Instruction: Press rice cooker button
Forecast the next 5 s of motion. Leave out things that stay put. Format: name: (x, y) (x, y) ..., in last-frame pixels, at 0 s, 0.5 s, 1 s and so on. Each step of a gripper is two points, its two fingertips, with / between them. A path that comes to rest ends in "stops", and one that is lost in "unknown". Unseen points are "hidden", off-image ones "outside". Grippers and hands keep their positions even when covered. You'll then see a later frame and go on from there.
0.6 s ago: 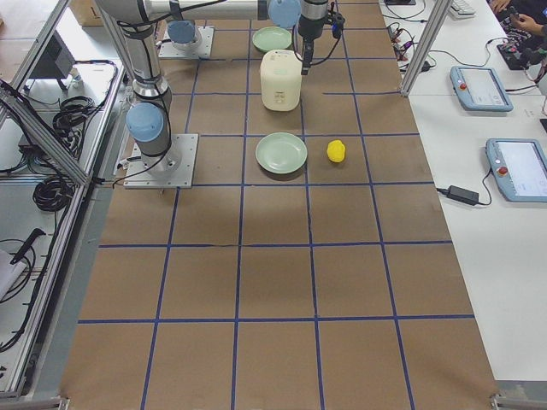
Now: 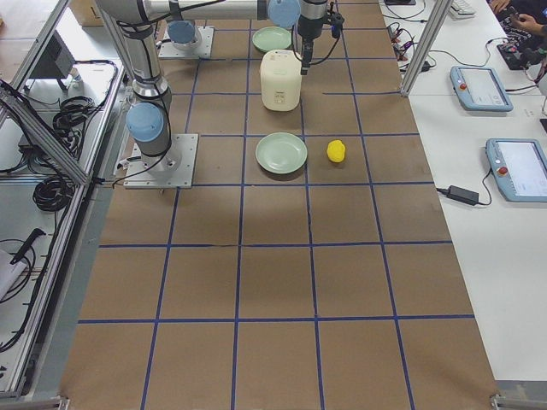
black robot gripper: (303, 74)/(304, 73) (299, 69)/(300, 67) (294, 64)/(295, 62) (290, 60)/(291, 58) (286, 65)/(287, 64) (282, 70)/(284, 69) (282, 71)/(284, 70) (282, 72)/(284, 71) (282, 72)/(284, 71) (283, 71)/(284, 70) (288, 67)/(289, 66)

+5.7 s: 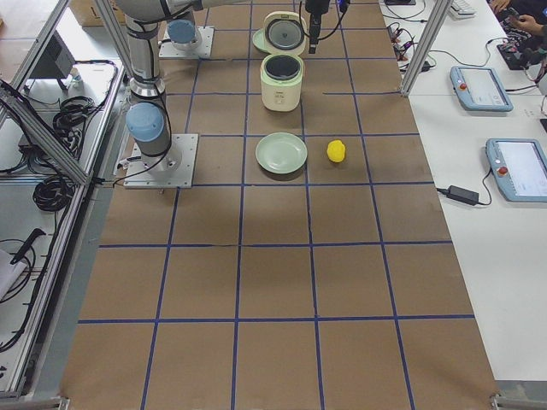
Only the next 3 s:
black robot gripper: (312, 53)/(313, 51) (313, 61)/(314, 59) (314, 69)/(315, 67) stops

